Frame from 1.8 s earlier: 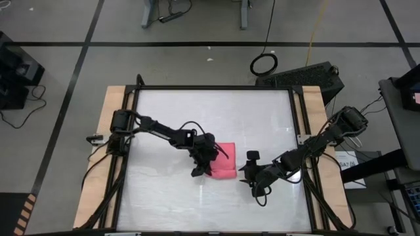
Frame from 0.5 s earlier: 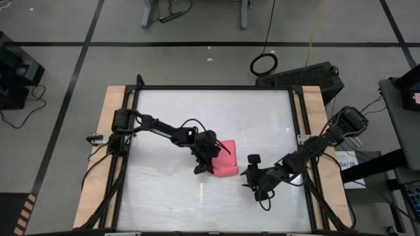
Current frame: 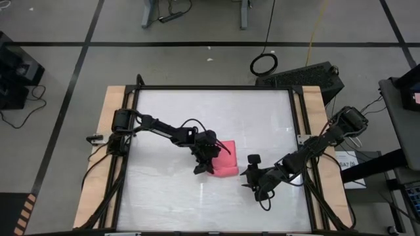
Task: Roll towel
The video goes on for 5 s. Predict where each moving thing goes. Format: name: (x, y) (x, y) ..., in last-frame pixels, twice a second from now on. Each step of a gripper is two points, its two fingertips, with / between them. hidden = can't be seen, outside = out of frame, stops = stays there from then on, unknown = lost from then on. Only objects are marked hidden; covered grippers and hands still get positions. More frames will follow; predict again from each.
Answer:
robot's right gripper: (242, 185)/(240, 176) (242, 185)/(240, 176) (242, 185)/(240, 176) (242, 185)/(240, 176) (242, 185)/(240, 176) (242, 185)/(240, 176) (242, 184)/(240, 175) (241, 185)/(240, 176) (241, 187)/(240, 178) (236, 179)/(236, 170) (230, 183)/(230, 174)

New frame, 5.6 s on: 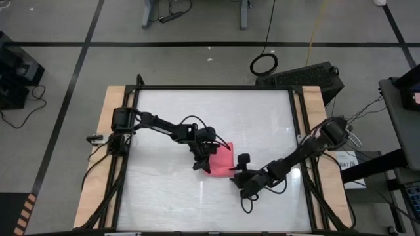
pink towel: (219, 161) (217, 161) (219, 163) (220, 162) (219, 159) (219, 161) (220, 166) (222, 172) (223, 175) (224, 176) (226, 176)
robot's left gripper: (210, 172)/(209, 173) (209, 173)/(209, 174) (206, 168)/(204, 173) (209, 166)/(205, 175) (209, 166)/(205, 174) (208, 163)/(205, 171) (207, 171)/(207, 172) (206, 177)/(206, 178) (211, 183)/(211, 184) (214, 175)/(214, 176) (214, 173)/(214, 173)
robot's right gripper: (230, 178)/(229, 170) (229, 174)/(230, 169) (230, 178)/(230, 177) (229, 175)/(229, 175) (225, 173)/(225, 173) (225, 174)/(225, 174) (227, 183)/(228, 180) (237, 187)/(236, 177) (234, 193)/(233, 183) (235, 193)/(235, 183) (233, 188)/(234, 183)

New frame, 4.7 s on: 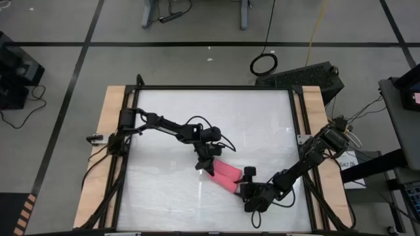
pink towel: (225, 176) (227, 177) (229, 178) (232, 179) (232, 179) (232, 179) (232, 180) (225, 178) (217, 183) stops
robot's left gripper: (213, 175)/(213, 176) (214, 173)/(214, 174) (217, 167)/(212, 174) (219, 173)/(211, 181) (226, 171)/(218, 179) (225, 170)/(218, 177) (220, 174)/(216, 179) (209, 177)/(208, 177) (203, 178)/(203, 178) (202, 183)/(202, 183) (207, 182)/(207, 182)
robot's right gripper: (234, 192)/(234, 183) (234, 184)/(234, 184) (239, 190)/(239, 189) (239, 191)/(239, 191) (239, 191)/(239, 191) (239, 192)/(239, 192) (238, 193)/(238, 192) (235, 190)/(235, 189) (231, 189)/(231, 188) (237, 194)/(236, 184) (232, 198)/(229, 190)

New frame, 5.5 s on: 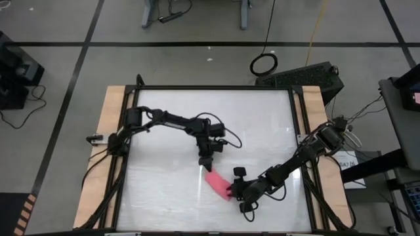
pink towel: (220, 185) (216, 171) (212, 157) (210, 147) (212, 144) (213, 140) stops
robot's left gripper: (211, 169)/(210, 172) (201, 146)/(200, 153) (201, 120)/(198, 130) (186, 114)/(184, 125) (185, 118)/(183, 129) (178, 117)/(176, 128) (166, 117)/(168, 127) (163, 118)/(166, 125) (162, 122)/(165, 128) stops
robot's right gripper: (229, 195)/(228, 190) (222, 173)/(222, 169) (218, 158)/(218, 155) (222, 148)/(221, 146) (223, 143)/(221, 138) (235, 143)/(234, 135) (260, 135)/(259, 127) (280, 128)/(279, 122) stops

